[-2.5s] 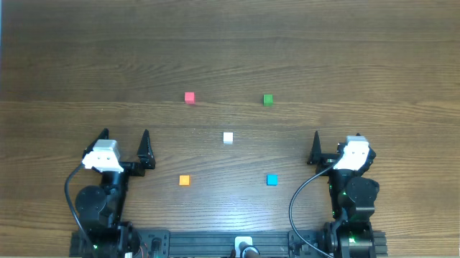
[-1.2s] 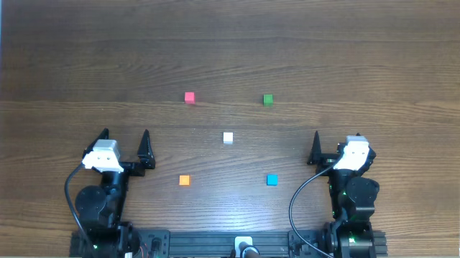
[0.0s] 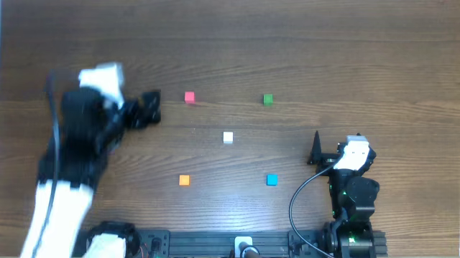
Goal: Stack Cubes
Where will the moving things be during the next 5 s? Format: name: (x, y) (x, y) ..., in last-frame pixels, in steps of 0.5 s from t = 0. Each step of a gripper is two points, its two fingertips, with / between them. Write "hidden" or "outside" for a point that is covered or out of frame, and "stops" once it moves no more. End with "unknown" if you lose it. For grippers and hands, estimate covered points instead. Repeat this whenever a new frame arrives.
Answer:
robot's left gripper: (122, 94)/(159, 89) (170, 73)/(203, 71) (176, 93)/(206, 92) (181, 99)/(205, 100) (183, 99)/(198, 99) (182, 99)/(193, 98) (186, 98)/(193, 98) (208, 104)/(216, 103) (229, 127)/(237, 126) (227, 131)/(235, 131) (226, 134)/(234, 133)

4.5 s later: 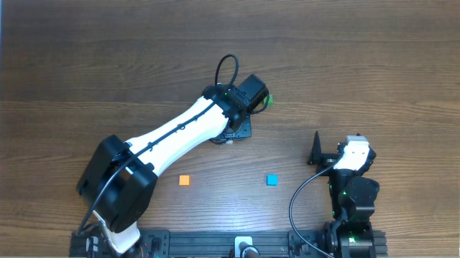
robot's left gripper: (227, 131)/(235, 131) (226, 134)/(234, 133) (225, 134)/(232, 133) (226, 133)/(233, 132) (225, 133)/(233, 133) (223, 134)/(235, 133) (212, 130)/(245, 127) (184, 151)/(219, 144) (169, 173)/(202, 165) (171, 178)/(203, 174) (173, 174)/(206, 174)

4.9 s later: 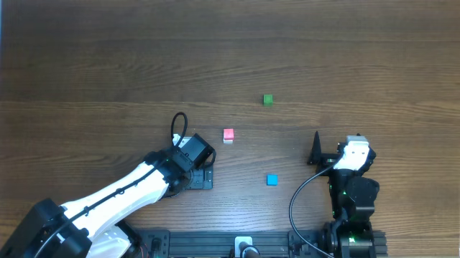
robot's left gripper: (173, 174)/(206, 174) (174, 173)/(202, 174) (176, 177)/(202, 177) (182, 177)/(195, 177) (185, 177)/(192, 177) (204, 143)/(212, 142) (220, 127)/(228, 126) (224, 127)/(232, 126) stops

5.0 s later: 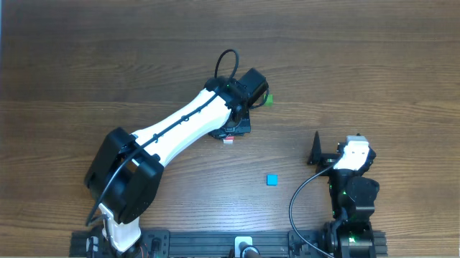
robot's left gripper: (225, 129)/(233, 128) (221, 130)/(238, 128) (207, 110)/(240, 103) (118, 48)/(158, 29) (70, 99)/(112, 89) (95, 118)/(134, 117) (110, 124)/(149, 128) (112, 127)/(150, 132) stops
robot's right gripper: (318, 134)/(356, 136) (318, 134)/(356, 136) (318, 134)/(356, 136) (318, 134)/(356, 136) (318, 134)/(356, 136) (318, 134)/(356, 136) (318, 134)/(356, 136) (318, 134)/(356, 136) (318, 134)/(356, 136) (321, 127)/(360, 130) (333, 106)/(381, 105)

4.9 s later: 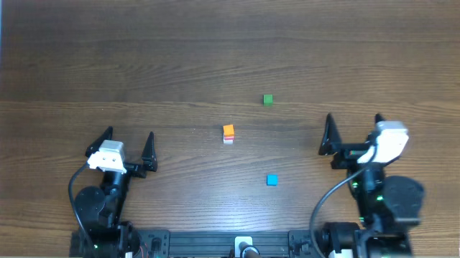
robot's right gripper: (330, 115)/(376, 115) (272, 78)/(312, 71) (247, 101)/(278, 98) (258, 98)/(289, 98) (257, 96)/(288, 95) (256, 96)/(287, 94) (256, 100)/(286, 98) (261, 101)/(279, 100) (261, 101)/(275, 100) (264, 101)/(273, 100) (266, 103)/(271, 102)

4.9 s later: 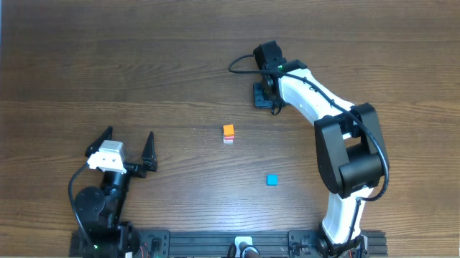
robot's right gripper: (265, 101)/(270, 101) (265, 104)/(271, 104) (231, 120)/(237, 119) (226, 127)/(231, 126) (226, 130)/(231, 129) (225, 128)/(230, 127) (225, 128)/(230, 127) (224, 128)/(230, 127) (210, 131)/(244, 125) (226, 120)/(263, 116) (252, 158)/(287, 156)

